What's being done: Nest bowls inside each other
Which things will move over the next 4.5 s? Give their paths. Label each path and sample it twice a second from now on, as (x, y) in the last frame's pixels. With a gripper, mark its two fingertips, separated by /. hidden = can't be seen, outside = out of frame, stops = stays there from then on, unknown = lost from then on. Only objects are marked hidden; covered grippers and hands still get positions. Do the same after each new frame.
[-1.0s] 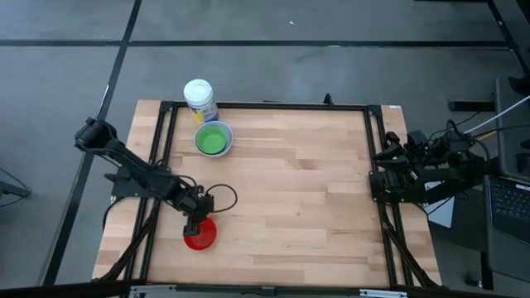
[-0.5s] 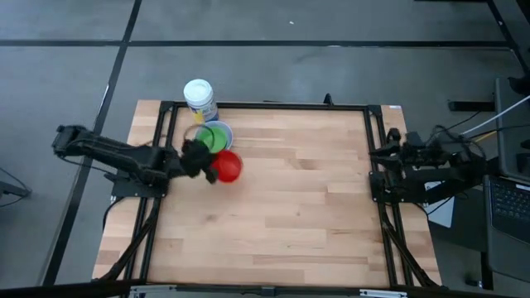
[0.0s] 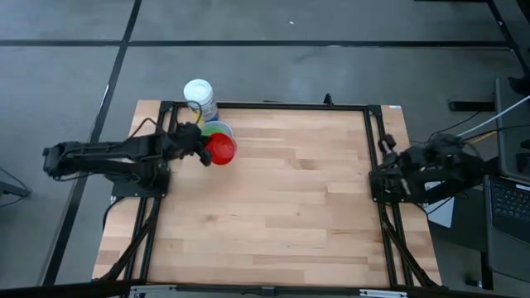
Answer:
red bowl: (220, 149) (208, 137) (211, 140) (214, 143) (219, 144) stops
green bowl: (212, 140) (212, 140) (214, 142) (216, 145) (219, 145) stops
robot's left gripper: (212, 139)/(212, 139) (199, 129)/(199, 129) (206, 136)/(206, 136) (202, 135)/(202, 135) (218, 130)/(220, 132) (199, 114)/(200, 118) (199, 142)/(199, 145) (201, 145)/(201, 148) (203, 146)/(203, 150) (203, 139)/(204, 142)
robot's right gripper: (372, 174)/(371, 172) (366, 179)/(365, 178) (352, 167)/(352, 166) (348, 162)/(348, 161) (344, 170)/(344, 170) (342, 165)/(342, 161) (344, 154)/(345, 149) (334, 162)/(335, 156) (333, 170)/(333, 162) (333, 168)/(333, 160)

